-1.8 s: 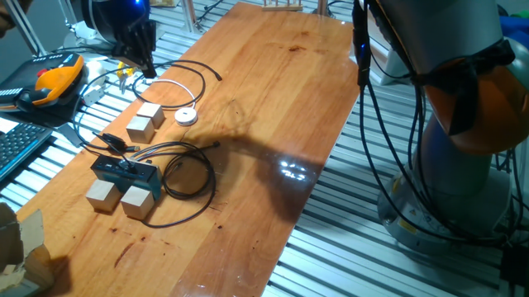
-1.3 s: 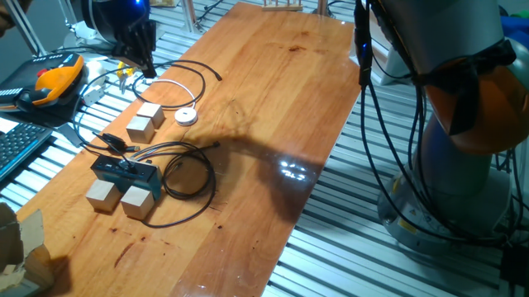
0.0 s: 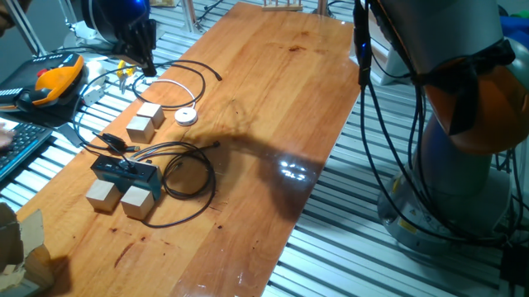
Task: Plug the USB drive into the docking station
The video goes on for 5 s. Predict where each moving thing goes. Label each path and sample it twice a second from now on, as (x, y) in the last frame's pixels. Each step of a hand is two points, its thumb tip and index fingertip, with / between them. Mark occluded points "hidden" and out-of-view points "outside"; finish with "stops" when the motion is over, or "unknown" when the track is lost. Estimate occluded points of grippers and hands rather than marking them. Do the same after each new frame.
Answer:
hand on the left: (4, 125)/(15, 134) (16, 117)/(24, 131) outside outside outside outside outside outside outside outside outside

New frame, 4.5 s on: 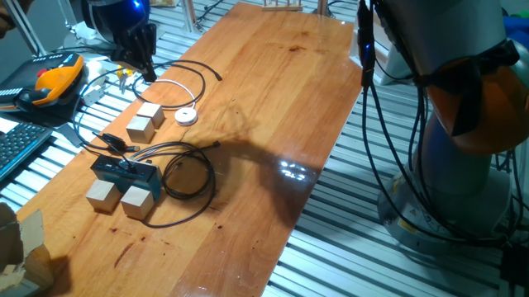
hand on the right: outside outside outside outside outside outside outside outside (45, 6)/(55, 3) (55, 10)/(66, 6) (60, 15)/(73, 9)

